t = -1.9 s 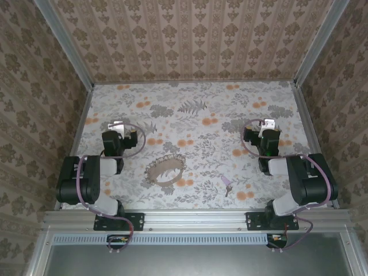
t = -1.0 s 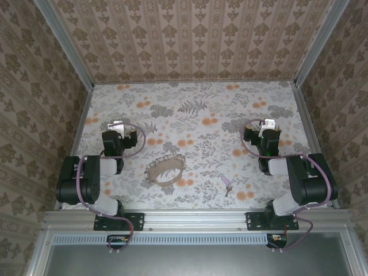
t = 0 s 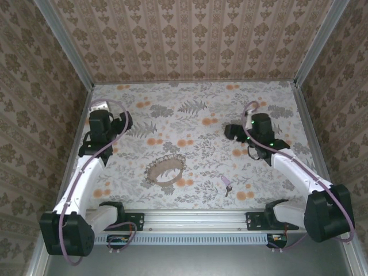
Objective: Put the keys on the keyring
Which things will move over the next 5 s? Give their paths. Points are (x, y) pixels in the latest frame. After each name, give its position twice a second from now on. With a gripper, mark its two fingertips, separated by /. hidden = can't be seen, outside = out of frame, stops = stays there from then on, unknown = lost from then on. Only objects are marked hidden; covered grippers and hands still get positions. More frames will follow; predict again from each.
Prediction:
metal plate with keyrings: (166, 170) (165, 170) (164, 170) (164, 170) (163, 170) (162, 170) (162, 170) (162, 170) (164, 168) (179, 154) (179, 154)
robot's left gripper: (106, 122)/(125, 115) (128, 136)/(145, 131) (131, 139)/(148, 134) (131, 138)/(149, 132) (131, 138)/(149, 132) (132, 137)/(149, 131) (132, 137)/(149, 131) (133, 137)/(150, 131) (132, 136)/(149, 130) (140, 117)/(157, 115) (159, 110)/(167, 110)
robot's right gripper: (227, 128)/(244, 130) (195, 165)/(206, 164) (181, 169)/(190, 168) (179, 169)/(186, 168) (178, 169)/(184, 168) (177, 167)/(182, 167) (178, 169)/(183, 168) (179, 168)/(181, 168) (181, 167)/(182, 167) (188, 139)/(188, 138) (189, 125)/(189, 125)

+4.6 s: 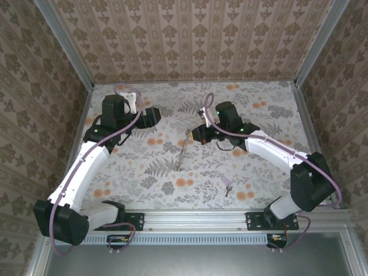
metal plate with keyrings: (183, 151) (178, 154) (174, 157) (170, 160) (170, 159) (171, 158) (171, 160) (170, 160) (170, 160) (170, 160) (172, 157)
robot's left gripper: (144, 114)/(159, 113) (163, 109)/(170, 110) (159, 108)/(167, 109) (154, 113)/(164, 113) (155, 113)/(164, 114) stops
robot's right gripper: (190, 135)/(190, 135) (189, 124)/(189, 124) (181, 130)/(181, 130) (181, 147)/(181, 147) (187, 157)/(187, 157) (186, 159)/(190, 158) stops

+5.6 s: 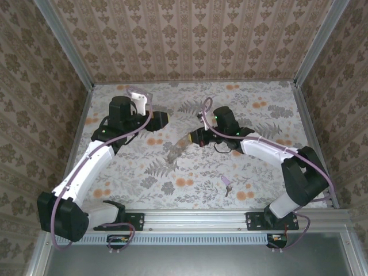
metal plate with keyrings: (179, 148) (187, 131) (183, 136) (178, 144) (176, 149) (174, 154) (174, 157) (175, 158) stops
robot's left gripper: (158, 114)/(168, 116) (170, 108)/(177, 112) (171, 106)/(178, 110) (161, 110)/(169, 112) (161, 116)/(169, 118) (162, 122)/(171, 124) (172, 134)/(179, 135) (182, 140)/(188, 141) (182, 139)/(188, 140) stops
robot's right gripper: (189, 137)/(189, 137) (191, 119)/(191, 118) (191, 122)/(191, 122) (184, 134)/(184, 134) (188, 149)/(188, 149) (190, 152)/(190, 152) (191, 153)/(191, 153) (194, 156)/(194, 156) stops

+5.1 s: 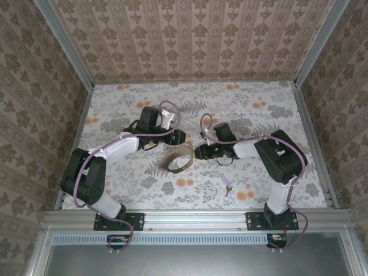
metal plate with keyrings: (177, 159) (177, 159) (177, 157) (182, 142) (187, 127) (186, 127) (185, 128) (187, 129) (188, 129) stops
robot's left gripper: (181, 136)/(187, 138) (181, 136)/(187, 137) (178, 133)/(184, 135) (173, 111)/(179, 113) (176, 103)/(180, 106) (180, 104)/(183, 108) (185, 106)/(187, 109) (187, 108)/(188, 109) (189, 108)/(189, 108) stops
robot's right gripper: (193, 155)/(196, 155) (193, 156)/(195, 155) (194, 155)/(194, 155) (189, 125)/(189, 125) (190, 111)/(190, 111) (188, 109)/(188, 109) (188, 109)/(188, 108) (188, 110)/(188, 109) (189, 109)/(189, 109) stops

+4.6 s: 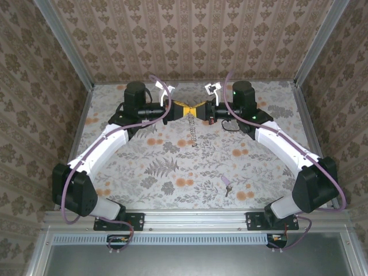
robot's right gripper: (190, 111)/(190, 110) (190, 111)/(190, 111) (190, 111)/(192, 109) (203, 110)/(209, 106) (219, 145)/(228, 146) (228, 172)/(237, 173) (230, 181)/(236, 181) (228, 182)/(233, 182) (229, 184)/(232, 184) (229, 182)/(229, 182) (220, 147)/(220, 147)

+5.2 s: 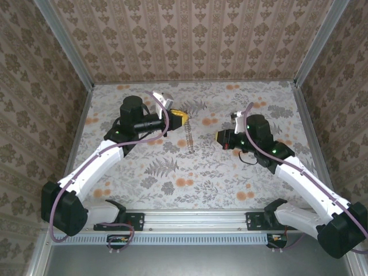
metal plate with keyrings: (189, 135) (191, 133) (195, 137) (197, 137) (196, 137) (196, 137) (197, 136) (197, 134) stops
key with purple tag: hidden (207, 125) (205, 122) (200, 123) (200, 123) (200, 123) (201, 124) (202, 124) (203, 119) (201, 120) (200, 118)
robot's left gripper: (187, 117)/(187, 117) (190, 115)/(190, 115) (193, 118)/(193, 118) (195, 119)/(195, 119) (195, 119)/(195, 119) (196, 118)/(196, 118) (196, 117)/(196, 117) (196, 116)/(196, 116) (196, 115)/(196, 115) (197, 112)/(197, 112) (196, 111)/(196, 111)
robot's right gripper: (216, 135)/(216, 135) (209, 117)/(209, 117) (206, 114)/(206, 113) (200, 114)/(200, 114) (199, 114)/(199, 114) (202, 114)/(202, 114) (201, 116)/(201, 116) (201, 119)/(203, 116) (205, 113)/(208, 109) (201, 111)/(203, 108) (200, 112)/(200, 112)

